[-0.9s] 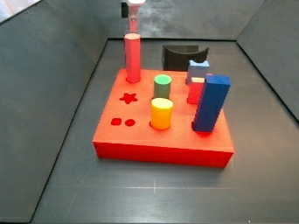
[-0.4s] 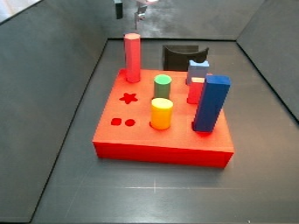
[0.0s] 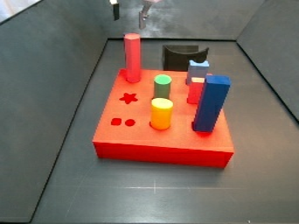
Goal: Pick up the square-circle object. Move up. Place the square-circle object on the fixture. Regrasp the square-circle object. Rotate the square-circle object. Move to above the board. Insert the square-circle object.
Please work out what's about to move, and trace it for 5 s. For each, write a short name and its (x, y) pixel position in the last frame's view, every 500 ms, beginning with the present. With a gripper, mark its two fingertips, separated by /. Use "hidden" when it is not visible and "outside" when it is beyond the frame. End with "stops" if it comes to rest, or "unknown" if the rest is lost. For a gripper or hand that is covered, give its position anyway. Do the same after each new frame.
blue two-pronged square-circle object: (130, 51) (130, 51) (130, 51) (130, 51) (130, 47) (130, 33) (130, 15) hidden hidden hidden hidden
gripper: (143, 28)/(119, 21) (145, 26)/(116, 23) (145, 25)/(115, 25) (145, 39)/(116, 38) (137, 49)/(125, 49) (138, 33)/(124, 33) (139, 10)/(124, 10) outside outside outside outside

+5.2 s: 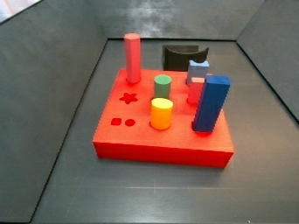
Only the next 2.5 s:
blue two-pronged square-circle object: hidden hidden (107, 3) (120, 40) (130, 74) (125, 85)
gripper: outside outside outside (140, 41)/(113, 39) (147, 81)/(124, 78) (133, 95)/(110, 92)

